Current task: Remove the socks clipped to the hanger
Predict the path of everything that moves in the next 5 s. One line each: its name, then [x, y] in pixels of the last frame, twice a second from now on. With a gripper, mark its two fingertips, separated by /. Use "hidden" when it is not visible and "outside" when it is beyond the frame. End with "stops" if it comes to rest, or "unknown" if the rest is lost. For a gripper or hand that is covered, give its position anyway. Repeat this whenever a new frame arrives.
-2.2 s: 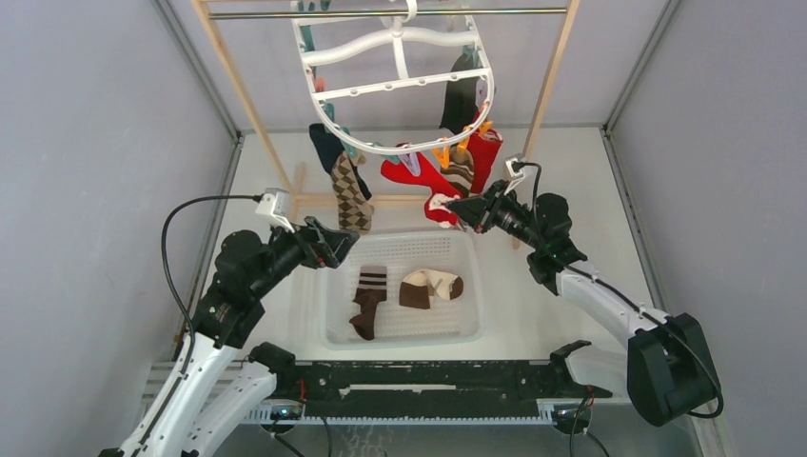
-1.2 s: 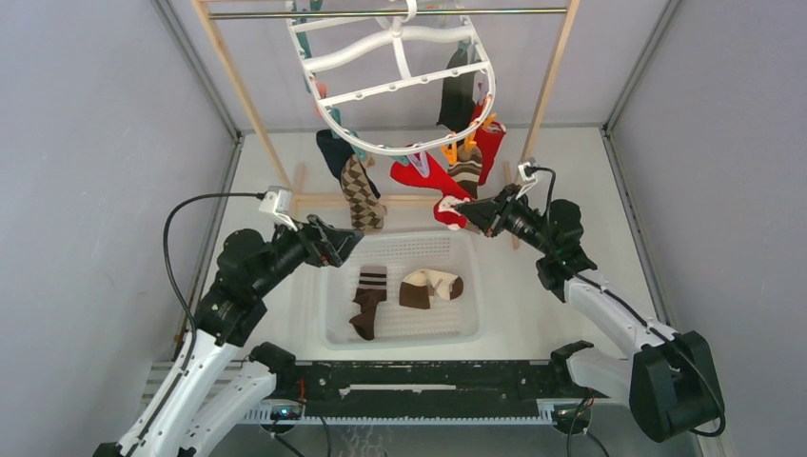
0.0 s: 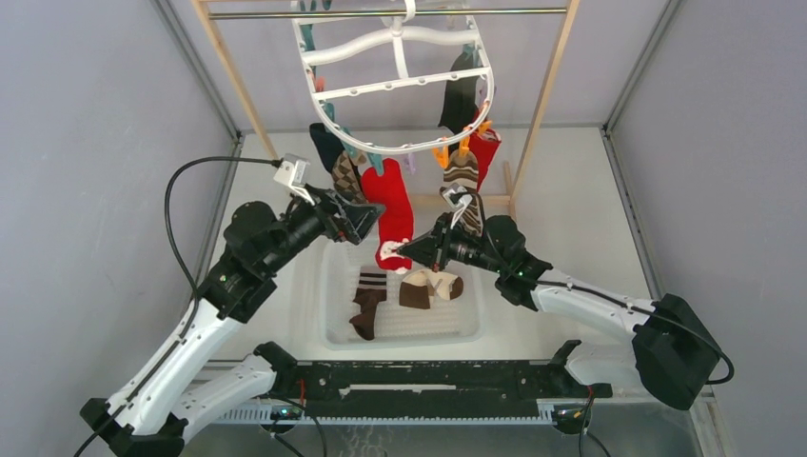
red sock with white bear: [391, 213] [387, 215] [386, 217] [384, 218] [383, 219] [383, 219] [382, 220] [380, 222] [377, 225] [379, 244] [382, 265]
robot's left gripper: [354, 194]/[383, 205] [359, 174]/[389, 187] [354, 155]/[385, 167] [349, 143]/[378, 159] [363, 156]/[374, 165] [362, 160]/[376, 169] [367, 160]/[379, 167] [369, 157]/[381, 164] [370, 149]/[380, 155] stops
robot's right gripper: [398, 249]/[398, 249] [394, 254]/[394, 254] [392, 254]/[392, 254] [391, 256]/[391, 256] [389, 258]/[389, 258] [389, 258]/[389, 258] [389, 259]/[389, 259] [388, 260]/[388, 260] stops

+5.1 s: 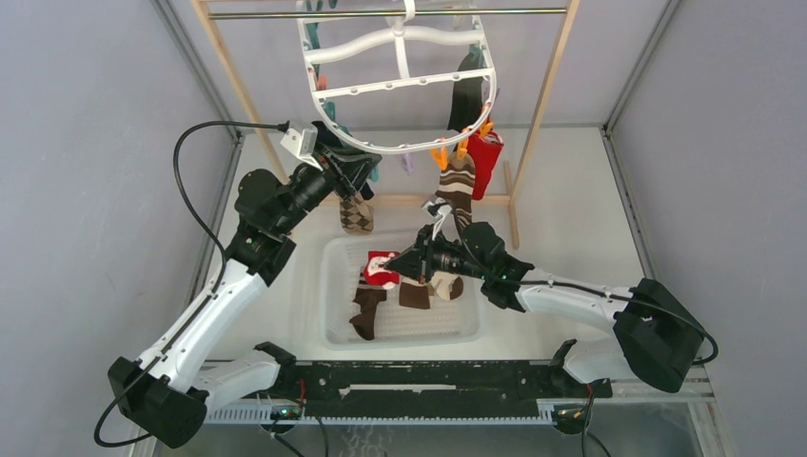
red sock with white bear: [382, 268] [381, 288] [389, 299] stops
robot's left gripper: [373, 150]/[378, 154] [368, 151]/[373, 155] [357, 153]/[371, 161] [345, 154]/[366, 167] [329, 164]/[361, 180] [324, 179]/[355, 195] [328, 193]/[358, 207] [329, 197]/[358, 210] [339, 214]/[366, 224] stops
robot's right gripper: [385, 265]/[385, 265] [383, 285]/[383, 285] [386, 306]/[386, 305] [386, 315]/[395, 309] [385, 314]/[405, 297] [395, 297]/[416, 280] [429, 260]/[454, 252] [456, 242]/[480, 239] [467, 225]/[487, 224] [468, 224]/[483, 224] [464, 222]/[474, 221]

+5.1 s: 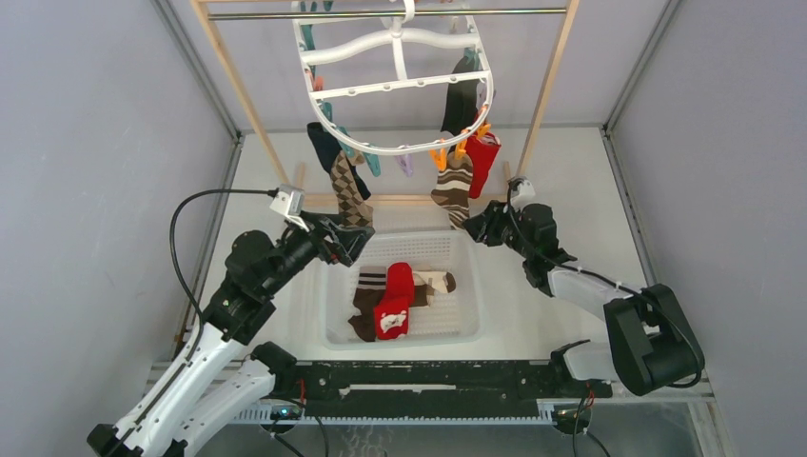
brown and white striped sock: [453, 188] [451, 188] [459, 184] [453, 197] [448, 209] [438, 210] [430, 210] [423, 210] [415, 211] [409, 211] [409, 208]
robot's left gripper: [344, 217]/[372, 228] [346, 217]/[373, 228] [347, 218]/[374, 230] [351, 221]/[378, 233] [362, 230]/[387, 244] [374, 236]/[397, 252] [383, 243]/[406, 260] [389, 248]/[412, 265] [392, 249]/[412, 264] [405, 259]/[405, 259] [402, 260]/[402, 260]
robot's right gripper: [463, 221]/[473, 221] [465, 217]/[465, 217] [470, 210]/[470, 210] [477, 211]/[477, 211] [458, 232]/[458, 232] [431, 248]/[431, 248] [418, 238]/[418, 238] [411, 240]/[411, 240] [401, 248]/[401, 248] [400, 251]/[400, 251] [400, 256]/[409, 249]

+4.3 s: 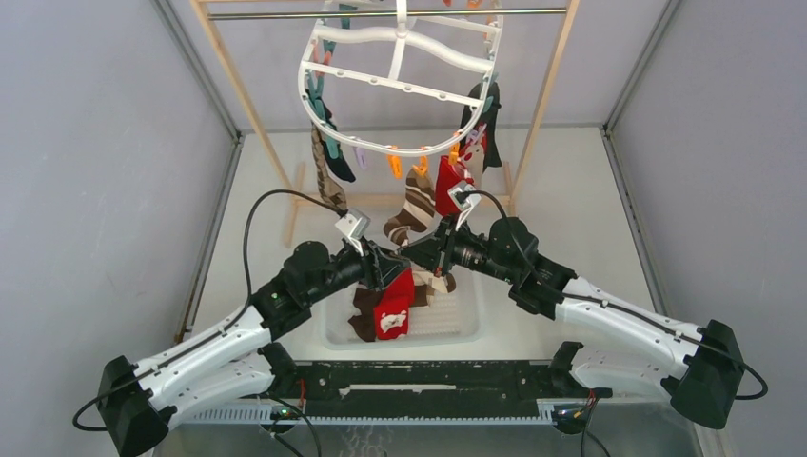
brown and white striped sock: [410, 212] [409, 209] [407, 207] [405, 206] [402, 206] [393, 209] [389, 212] stops
robot's left gripper: [400, 255]/[409, 262] [404, 260]/[404, 260] [402, 260]/[402, 260] [401, 259]/[401, 259] [399, 262]/[399, 262] [393, 257]/[393, 257] [380, 252]/[380, 252] [373, 252]/[373, 252] stops
robot's right gripper: [400, 251]/[400, 251] [399, 254]/[402, 252] [409, 251]/[420, 242] [414, 235]/[441, 216] [406, 208]/[428, 191] [396, 195]/[416, 179] [394, 188]/[413, 173] [389, 180]/[408, 166] [390, 169]/[410, 156] [389, 166]/[405, 156] [392, 162]/[400, 157]

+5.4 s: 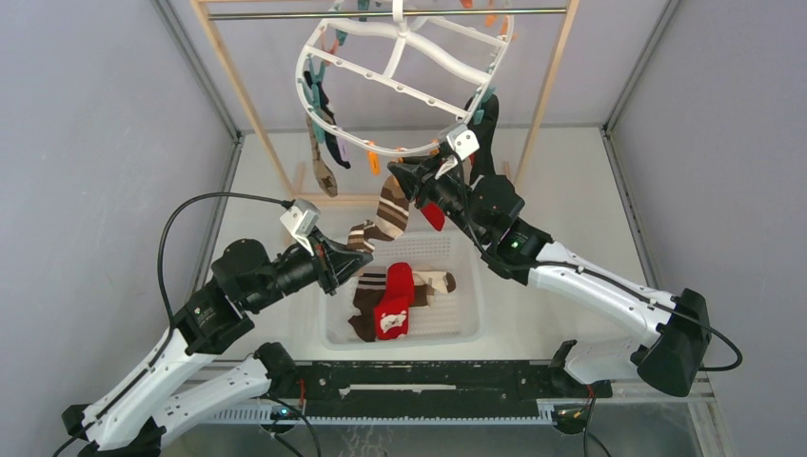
brown and white striped sock: [383, 215] [366, 234] [358, 245] [361, 245] [366, 249] [368, 249] stops
white oval clip hanger: [402, 68] [403, 67] [404, 69] [405, 74] [411, 91] [417, 87] [422, 83] [412, 75] [402, 67] stops
wooden rack with metal rod: [396, 107] [396, 107] [397, 108] [399, 109] [409, 124] [412, 122] [415, 121] [410, 116] [405, 111] stops
robot's right gripper: [393, 162]/[400, 157] [393, 162]/[400, 158] [388, 171]/[406, 159] [392, 185]/[423, 167] [415, 217]/[446, 196] [421, 220]/[451, 200] [413, 199]/[443, 182] [413, 176]/[439, 170] [406, 156]/[439, 146] [404, 191]/[433, 170] [415, 215]/[427, 183]

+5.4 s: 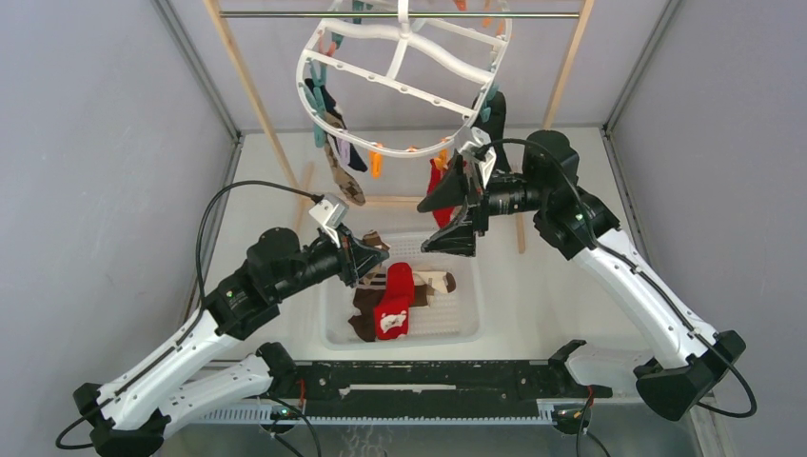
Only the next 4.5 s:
brown and white striped sock: [373, 250] [372, 251] [371, 261] [374, 270] [380, 274] stops
robot's left gripper: [387, 252]/[387, 252] [386, 254]/[386, 254] [379, 256]/[384, 259] [369, 260]/[381, 263] [362, 269]/[385, 272] [358, 269]/[389, 272] [352, 267]/[383, 271] [344, 264]/[373, 267] stops
robot's right gripper: [422, 244]/[418, 208] [425, 259]/[422, 224] [431, 286]/[431, 250] [428, 292]/[429, 258] [424, 294]/[427, 260] [423, 298]/[428, 267] [427, 314]/[436, 290] [430, 314]/[445, 294] [437, 272]/[455, 262] [426, 246]/[443, 235]

